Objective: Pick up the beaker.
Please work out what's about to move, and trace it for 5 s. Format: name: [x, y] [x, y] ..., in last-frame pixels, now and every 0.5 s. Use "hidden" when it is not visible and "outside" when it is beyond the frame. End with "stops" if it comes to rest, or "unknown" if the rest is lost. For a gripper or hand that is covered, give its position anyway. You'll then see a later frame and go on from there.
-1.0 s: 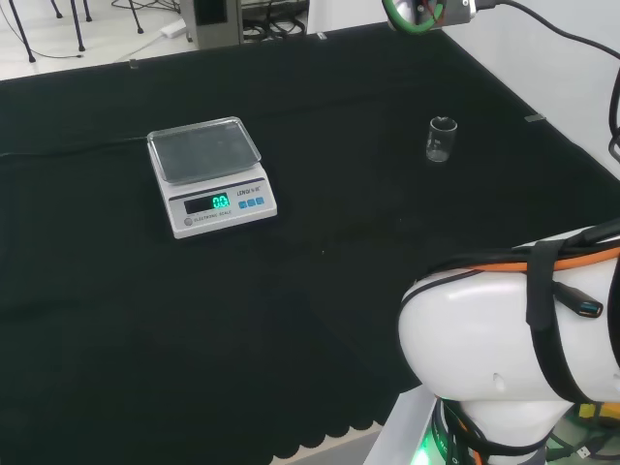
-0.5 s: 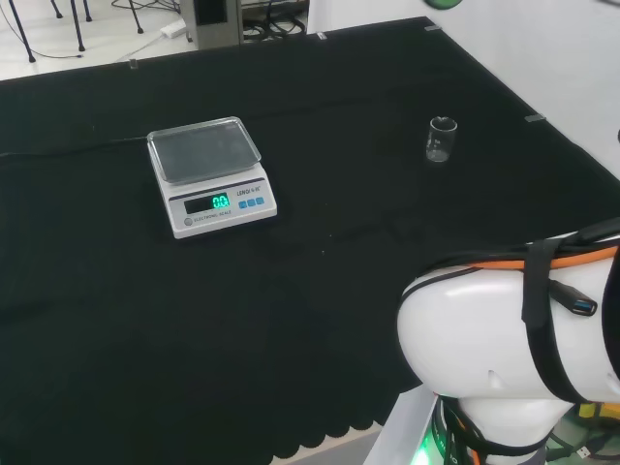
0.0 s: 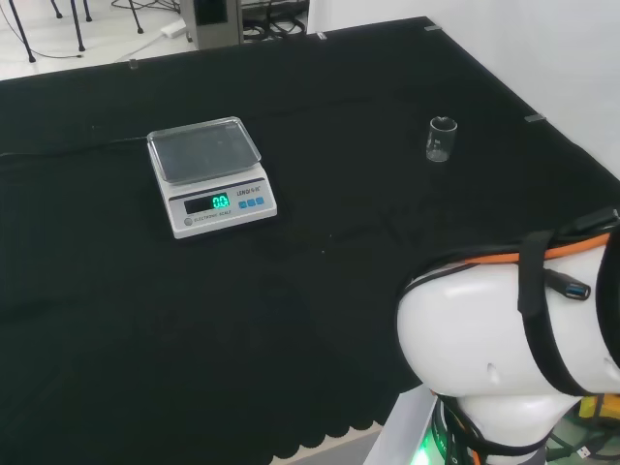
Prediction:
robot's hand: outside outside outside [403, 22] [407, 42] [358, 45] [373, 43] [457, 37] [443, 45] [429, 88] [419, 102]

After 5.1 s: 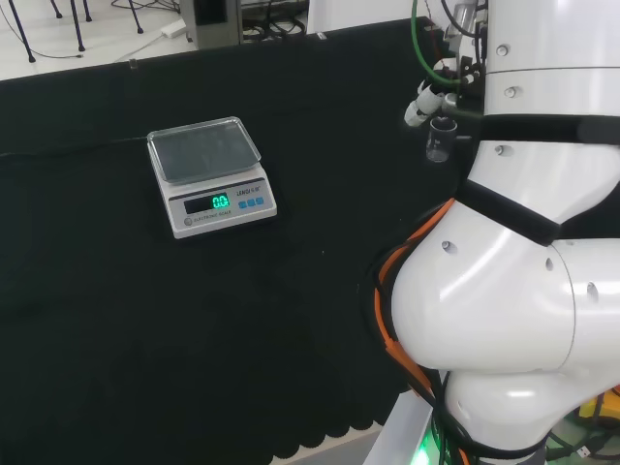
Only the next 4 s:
small clear glass beaker: [441, 139] [441, 139] [441, 139] [441, 139] [439, 142] [438, 148] [442, 150] [446, 134] [449, 108]
robot's hand: [416, 105] [415, 93] [425, 91] [427, 108] [419, 124] [418, 137] [426, 144] [429, 126] [431, 98]

